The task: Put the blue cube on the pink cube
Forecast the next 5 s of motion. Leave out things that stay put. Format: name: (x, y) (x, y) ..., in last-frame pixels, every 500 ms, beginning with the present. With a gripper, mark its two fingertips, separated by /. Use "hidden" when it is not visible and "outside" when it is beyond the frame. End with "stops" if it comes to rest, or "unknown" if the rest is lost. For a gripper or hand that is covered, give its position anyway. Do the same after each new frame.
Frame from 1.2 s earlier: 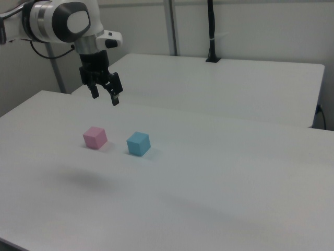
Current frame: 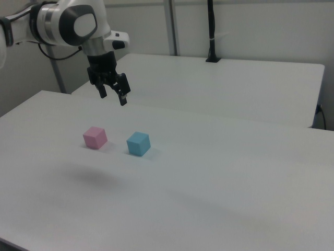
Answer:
blue cube: (138, 144) (138, 144) (138, 144) (139, 144) (139, 144) (139, 143) (138, 137) (130, 132) (105, 125) (95, 123) (92, 125)
gripper: (124, 104)/(106, 97) (135, 116)/(118, 109) (146, 135)/(128, 131) (149, 145)/(131, 141) (147, 145)/(132, 141) (149, 140)/(131, 136) (146, 148)/(135, 146) (136, 133)/(125, 131) (108, 127)/(98, 125) (99, 128)/(85, 125) (103, 117)/(87, 113)

